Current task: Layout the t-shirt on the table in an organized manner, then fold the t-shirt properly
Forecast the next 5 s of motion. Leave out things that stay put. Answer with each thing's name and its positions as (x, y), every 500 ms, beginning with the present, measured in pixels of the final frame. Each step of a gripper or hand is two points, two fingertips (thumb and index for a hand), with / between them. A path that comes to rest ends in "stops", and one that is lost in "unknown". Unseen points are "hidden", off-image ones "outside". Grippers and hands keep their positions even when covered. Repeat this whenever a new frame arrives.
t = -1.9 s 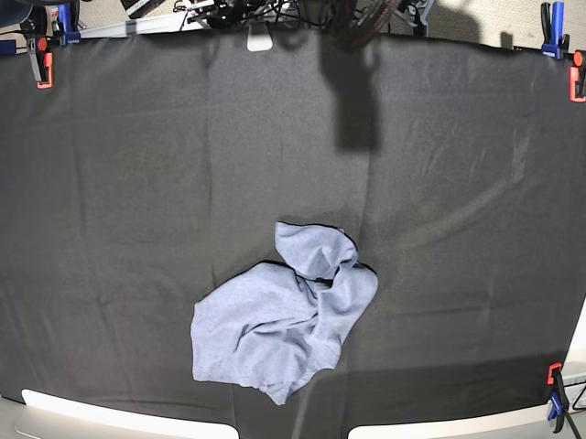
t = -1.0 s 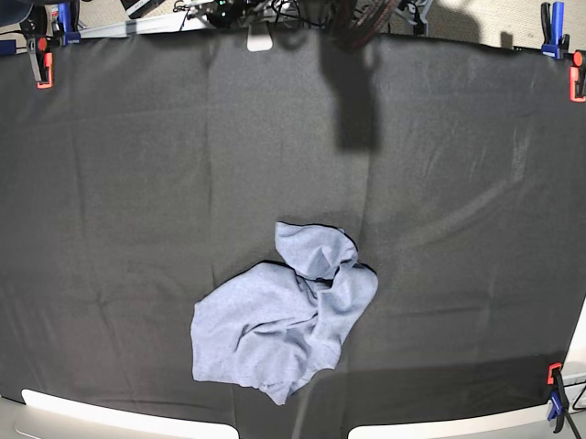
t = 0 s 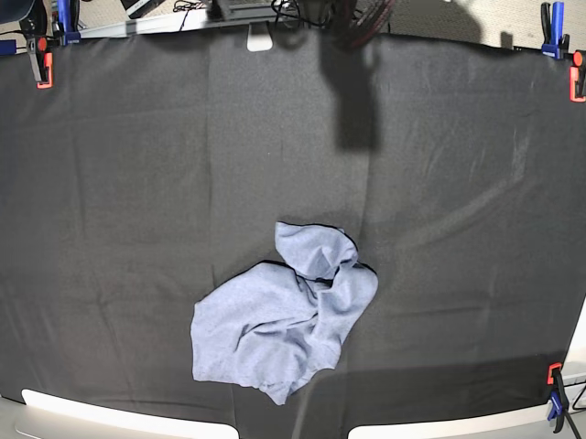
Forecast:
light blue t-shirt: (285, 313) (285, 313) (285, 313) (285, 313) (285, 313) (285, 313) (284, 313) (283, 314) (302, 309) (334, 302) (366, 290)
robot's left gripper: outside outside (502, 6)/(485, 2) (516, 84)/(496, 76) (521, 171)/(500, 164) (443, 248)/(422, 238) (377, 287)/(359, 272) (330, 292)/(314, 277) (346, 291)/(332, 278) (459, 319)/(459, 318) (533, 266)/(533, 266)
robot's right gripper: outside outside outside (176, 47)/(155, 56) (169, 163)/(147, 169) (178, 200)/(155, 206) (170, 187)/(148, 193) (175, 188)/(153, 192) (172, 187)/(150, 192) (172, 188)/(150, 193) (171, 201)/(148, 206)

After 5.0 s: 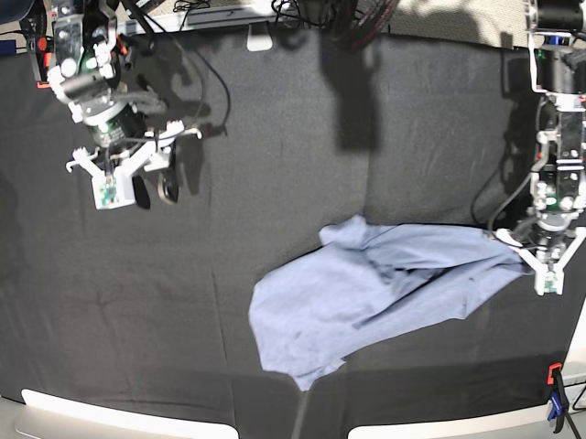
light blue t-shirt: (366, 290) (365, 287) (365, 287) (365, 287) (366, 282) (370, 254) (370, 254) (370, 254) (370, 253) (368, 244) (366, 223)
robot's left gripper: (533, 266)/(533, 266) (526, 269)/(526, 269) (527, 269)/(526, 269) (527, 270)/(526, 270) (529, 267)/(529, 267) (526, 226)/(526, 226) (525, 223)/(525, 223) (525, 224)/(525, 224) (525, 224)/(525, 224) (525, 224)/(524, 224) (519, 221)/(518, 221)
robot's right gripper: (171, 201)/(148, 206) (293, 182)/(265, 191) (332, 215)/(305, 223) (336, 235)/(330, 237) (335, 229)/(335, 229) (277, 144)/(276, 144) (287, 112)/(271, 122) (329, 162)/(297, 176) (335, 176)/(334, 177) (299, 156)/(298, 157) (282, 38)/(281, 39)

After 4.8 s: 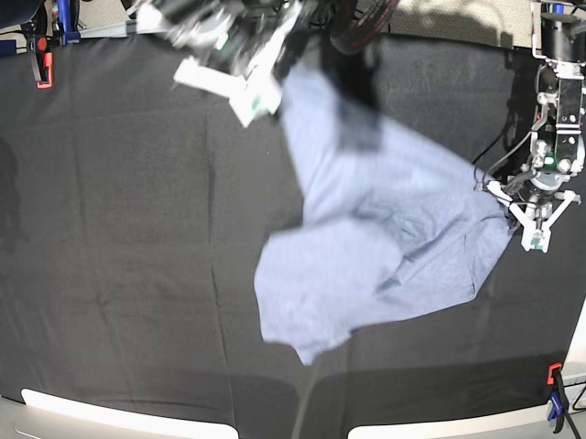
light blue t-shirt: (365, 226) (367, 216) (368, 209) (368, 209) (368, 209) (368, 209) (370, 213) (371, 215) (369, 214) stops
robot's left gripper: (519, 222)/(519, 222) (520, 222)/(519, 222) (520, 222)/(520, 222) (521, 222)/(520, 222) (521, 222)/(520, 222) (520, 222)/(520, 222) (528, 293)/(504, 290) (503, 301)/(480, 294) (466, 324)/(444, 315) (433, 323)/(416, 307) (427, 293)/(412, 282)
robot's right gripper: (280, 70)/(278, 71) (298, 75)/(273, 86) (273, 173)/(233, 185) (248, 262)/(217, 262) (265, 317)/(237, 316) (273, 307)/(247, 305) (273, 298)/(247, 296) (275, 296)/(249, 295) (262, 283)/(235, 287) (253, 250)/(223, 256) (245, 234)/(214, 241)

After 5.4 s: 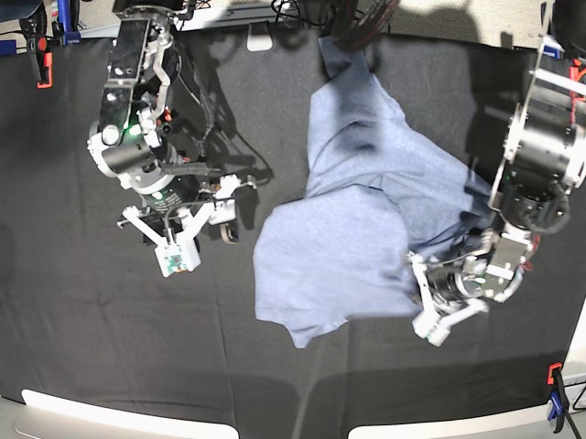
light blue t-shirt: (366, 215) (373, 216) (381, 218) (418, 228) (431, 230) stops
human hand: outside outside outside (4, 328)/(6, 279) (19, 330)/(11, 270) (30, 330)/(6, 269) outside outside outside outside outside
robot's left gripper: (424, 290)/(423, 290) (474, 303)/(460, 297) (449, 285)/(448, 285) (573, 328)/(573, 328) outside outside/(584, 328) (535, 329)/(522, 329) (513, 284)/(500, 284) (397, 231)/(384, 226) (377, 240)/(363, 235) (371, 251)/(371, 251)
robot's right gripper: (241, 242)/(209, 250) (242, 241)/(209, 249) (249, 236)/(217, 243) (249, 234)/(217, 242) (258, 240)/(226, 247) (300, 237)/(269, 246) (332, 260)/(304, 265) (347, 271)/(324, 273) (326, 277)/(308, 282) (269, 279)/(251, 284) (236, 255)/(215, 262)

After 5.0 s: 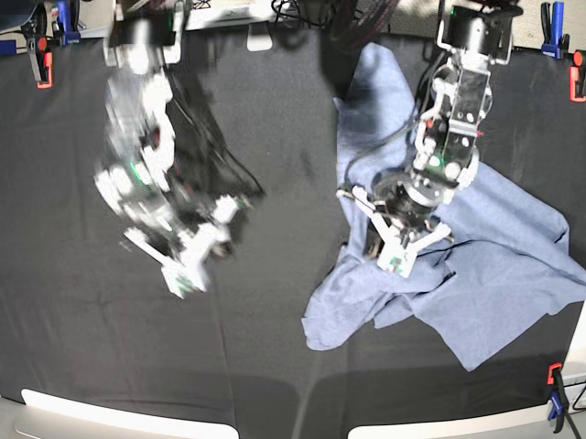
light blue t-shirt: (433, 230) (433, 230) (433, 230) (437, 235) (441, 240) (472, 252) (477, 259) stops
robot's left gripper: (371, 251)/(371, 251) (472, 284)/(471, 284) (375, 279)/(354, 266) (358, 273)/(340, 256) (422, 314)/(419, 313) (510, 270)/(507, 270) (531, 314)/(526, 315) (546, 305)/(521, 307) (472, 294)/(449, 292) (425, 239)/(403, 235) (387, 222)/(366, 213)
robot's right gripper: (236, 255)/(215, 262) (212, 233)/(189, 238) (223, 232)/(201, 238) (223, 230)/(201, 236) (223, 232)/(201, 238) (223, 232)/(201, 238) (223, 232)/(201, 238) (234, 231)/(212, 238) stops

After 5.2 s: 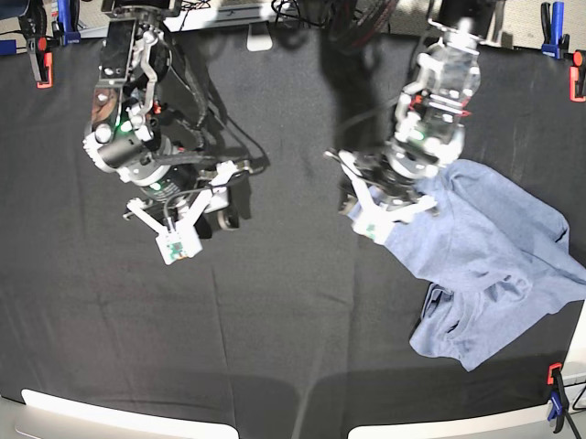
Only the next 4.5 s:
light blue t-shirt: (476, 256) (479, 257) (468, 256) (436, 252) (386, 233) (374, 221) stops
robot's left gripper: (370, 221)/(350, 210) (400, 241)/(380, 232) (403, 226)/(401, 225) (274, 174)/(272, 173) (171, 149)/(170, 147) (168, 146)/(152, 121) (332, 254)/(306, 240) (509, 259)/(484, 261) (544, 170)/(526, 178) (537, 183)/(521, 194)
robot's right gripper: (237, 229)/(216, 235) (237, 228)/(215, 234) (237, 228)/(215, 234) (210, 225)/(189, 234) (209, 228)/(188, 237) (208, 229)/(186, 237) (210, 227)/(190, 236) (208, 228)/(188, 236) (211, 228)/(190, 237) (210, 223)/(189, 232)

